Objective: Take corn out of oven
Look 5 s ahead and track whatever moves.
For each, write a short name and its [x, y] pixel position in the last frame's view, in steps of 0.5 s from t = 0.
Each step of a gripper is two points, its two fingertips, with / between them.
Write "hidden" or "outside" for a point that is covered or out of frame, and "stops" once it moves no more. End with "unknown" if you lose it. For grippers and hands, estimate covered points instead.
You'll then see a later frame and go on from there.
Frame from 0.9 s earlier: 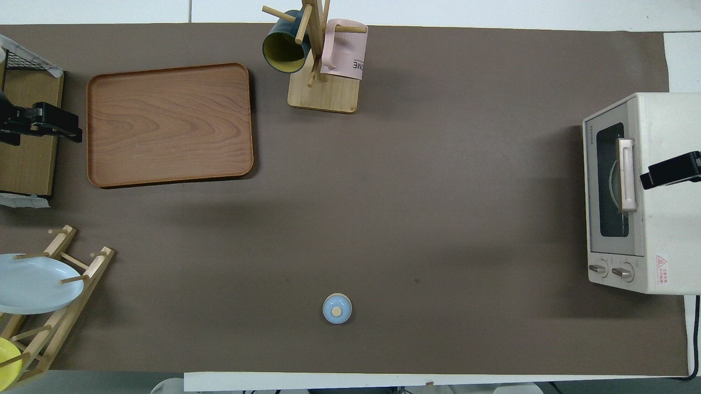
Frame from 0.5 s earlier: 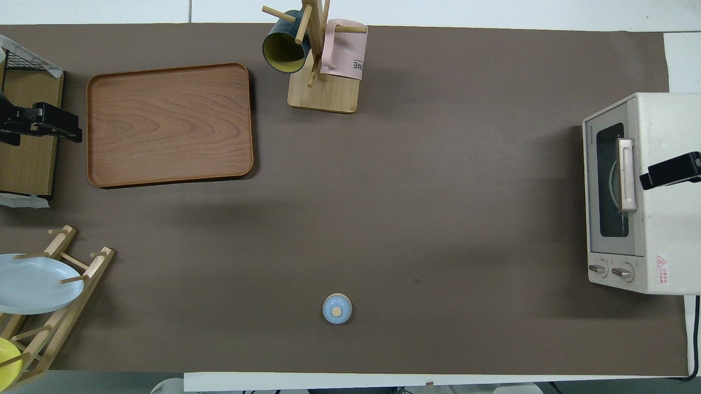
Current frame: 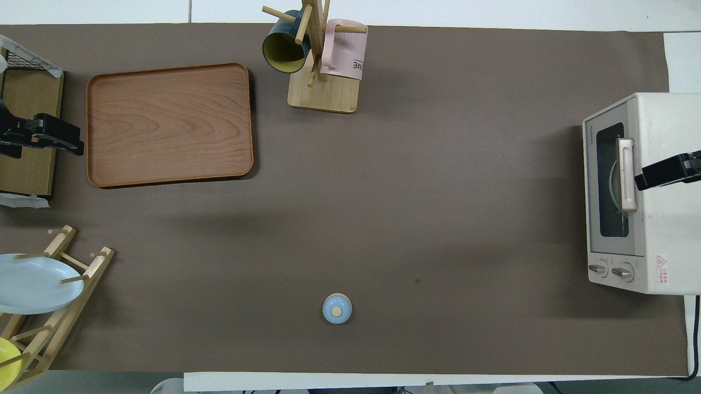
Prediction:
toaster oven door: [613, 178] [613, 178] [613, 178] [609, 179] [590, 180] [561, 184] [553, 186] stops
robot's right gripper: [694, 174]/[642, 183] [643, 165]/[638, 166] [629, 176]/[628, 176] [627, 183]/[627, 183] [586, 181]/[586, 181] [519, 174]/[519, 174] [511, 170]/[496, 170] [569, 181]/[538, 177] [573, 186]/[549, 185] [568, 188]/[564, 188] [505, 176]/[503, 176]

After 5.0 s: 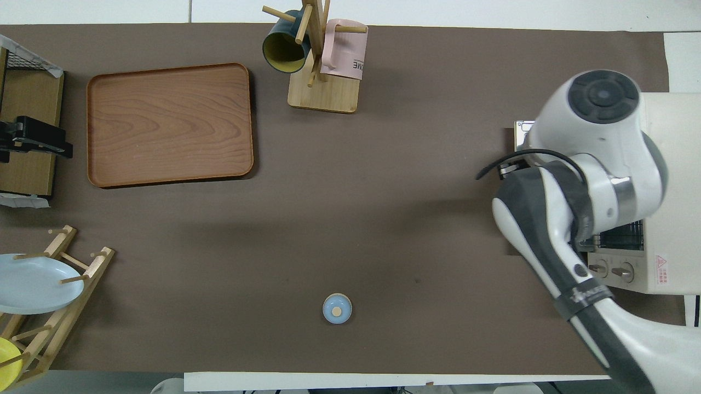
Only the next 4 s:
toaster oven door: [552, 186] [552, 186] [552, 186] [552, 186] [552, 186] [552, 186] [552, 186] [555, 185] [595, 180]
light green plate: hidden [358, 188] [343, 188] stops
yellow corn cob: hidden [365, 188] [346, 188] [340, 188] [340, 188] [332, 186] [205, 130] [164, 122] [161, 123]
robot's left gripper: [64, 150]/[4, 155] [64, 150]/[4, 155] [82, 142]/[24, 150] [259, 157]/[217, 167] [351, 179]/[312, 187] [341, 179]/[319, 183] [220, 120]/[197, 122] [177, 114]/[141, 115] [138, 114]/[91, 119]
robot's right gripper: [515, 176]/[513, 177] [342, 182]/[340, 182] [302, 180]/[290, 177] [384, 131]/[371, 129] [498, 158]/[497, 158] [502, 174]/[501, 174] [508, 179]/[507, 179] [522, 172]/[521, 172] [574, 153]/[572, 153]

